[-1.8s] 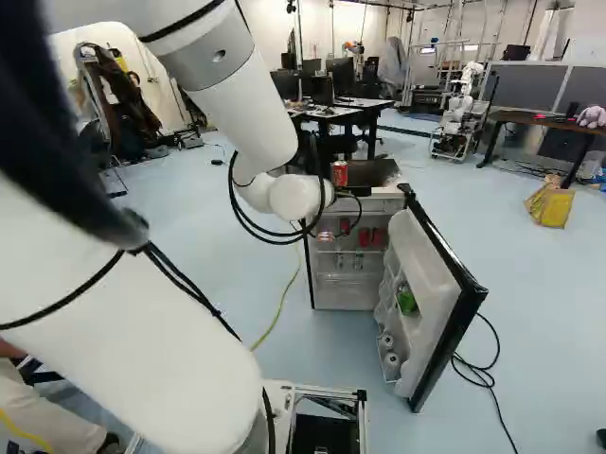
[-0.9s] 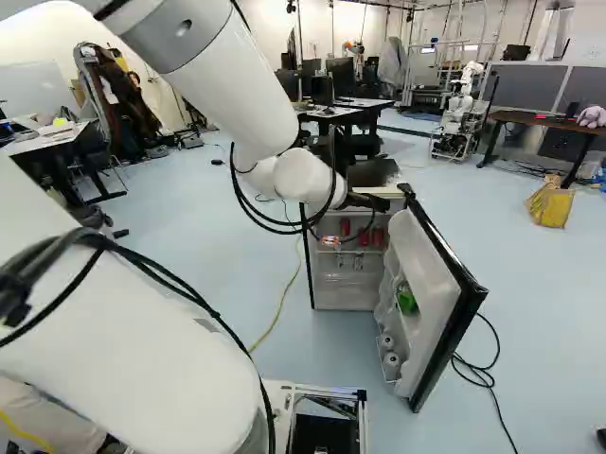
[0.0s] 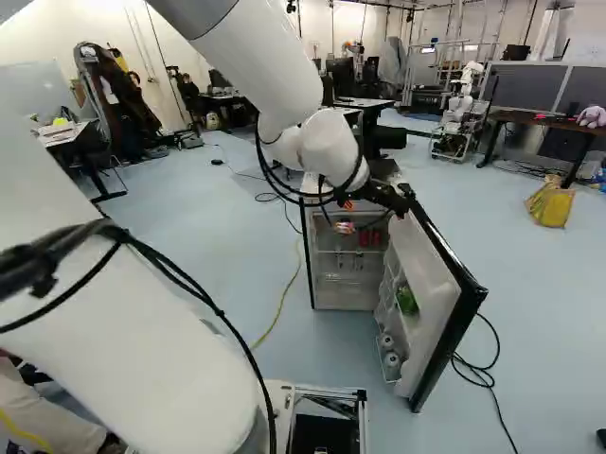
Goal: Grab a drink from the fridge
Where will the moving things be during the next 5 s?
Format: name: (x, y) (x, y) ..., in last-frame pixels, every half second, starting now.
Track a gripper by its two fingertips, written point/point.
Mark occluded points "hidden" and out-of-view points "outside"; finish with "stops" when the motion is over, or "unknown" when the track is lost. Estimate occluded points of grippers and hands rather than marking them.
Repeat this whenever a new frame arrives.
black gripper with orange fingertips: (347, 207)/(401, 219) (360, 210)/(412, 219) (369, 207)/(422, 217) (378, 206)/(432, 216) (386, 208)/(440, 221) (395, 203)/(445, 218) (406, 198)/(452, 218) (420, 196)/(463, 224) (434, 202)/(479, 233) (440, 209)/(483, 243) (440, 217)/(478, 254)

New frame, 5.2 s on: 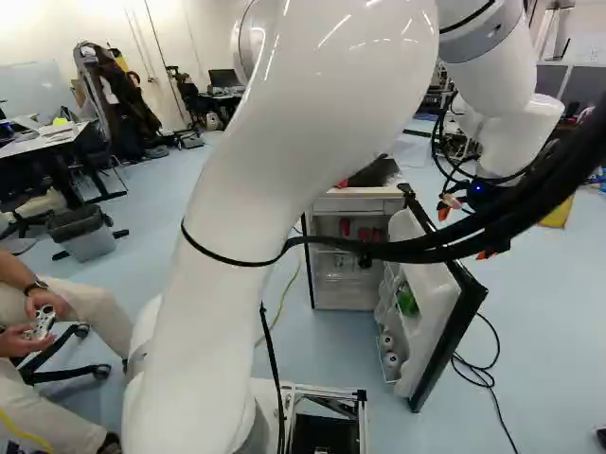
black gripper with orange fingertips: (440, 220)/(476, 258) (436, 226)/(471, 265) (435, 228)/(469, 269) (435, 228)/(469, 270) (435, 226)/(469, 267) (437, 222)/(470, 261) (444, 220)/(477, 260) (448, 224)/(480, 264) (449, 229)/(479, 269) (448, 233)/(476, 273) (443, 234)/(471, 276)

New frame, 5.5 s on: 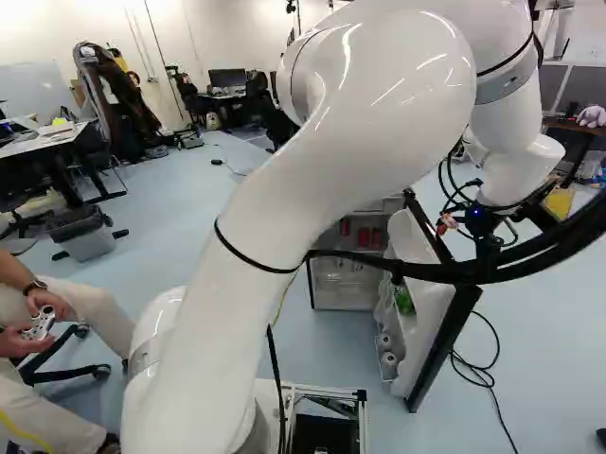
black mini fridge door: (426, 300) (403, 298) (387, 295) (375, 290) (367, 284) (362, 278) (357, 272) (356, 270) (355, 267) stops
black gripper with orange fingertips: (438, 236)/(466, 278) (427, 236)/(453, 276) (416, 235)/(440, 275) (402, 235)/(427, 274) (388, 235)/(413, 272) (373, 236)/(398, 270) (359, 236)/(383, 270) (344, 235)/(368, 269) (337, 233)/(362, 264) (331, 230)/(356, 260) (328, 228)/(353, 256)

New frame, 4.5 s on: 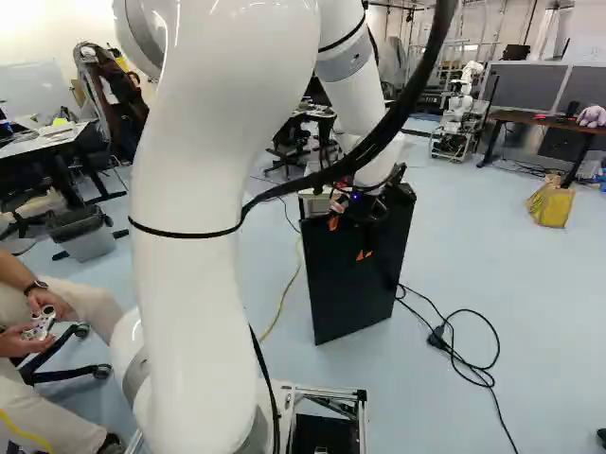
black mini fridge door: (355, 266) (355, 264) (354, 262) (354, 260) (354, 258) stops
black gripper with orange fingertips: (331, 230)/(356, 260) (328, 228)/(353, 256) (325, 226)/(350, 253) (322, 223)/(348, 248) (319, 220)/(347, 244) (318, 218)/(345, 241) (317, 215)/(345, 238) (317, 212)/(345, 234) (315, 210)/(344, 232) stops

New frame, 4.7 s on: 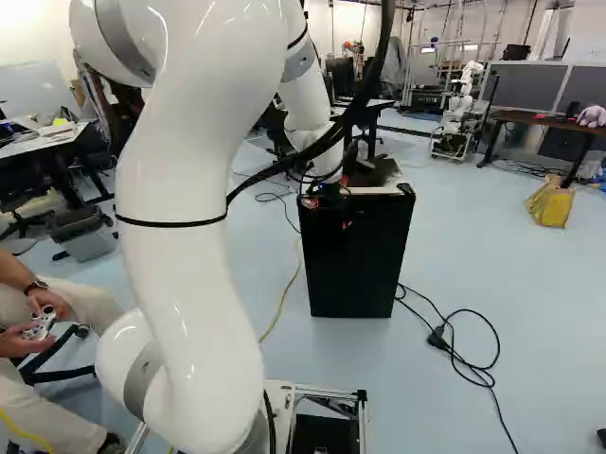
black gripper with orange fingertips: (313, 207)/(343, 229) (314, 208)/(343, 230) (314, 209)/(344, 231) (314, 210)/(345, 232) (323, 203)/(357, 223) (321, 190)/(365, 204) (314, 175)/(365, 186) (312, 174)/(362, 184) stops

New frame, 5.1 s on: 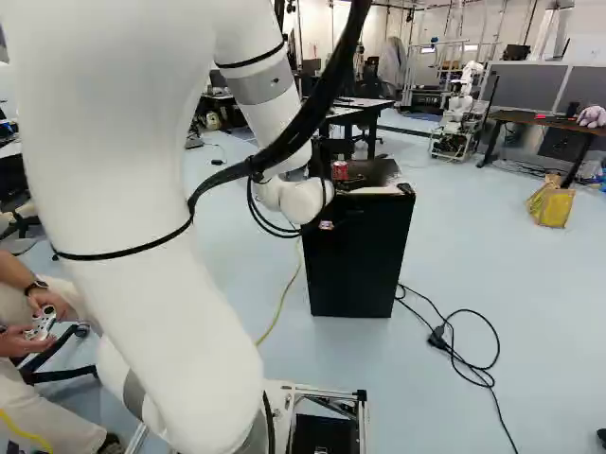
black gripper with orange fingertips: (316, 177)/(364, 181) (316, 175)/(363, 178) (316, 173)/(362, 176) (316, 173)/(360, 176) (316, 171)/(359, 175) (318, 171)/(360, 175) (319, 171)/(360, 174) (321, 171)/(361, 173) (323, 170)/(362, 172) (328, 171)/(357, 173) (333, 171)/(349, 173)

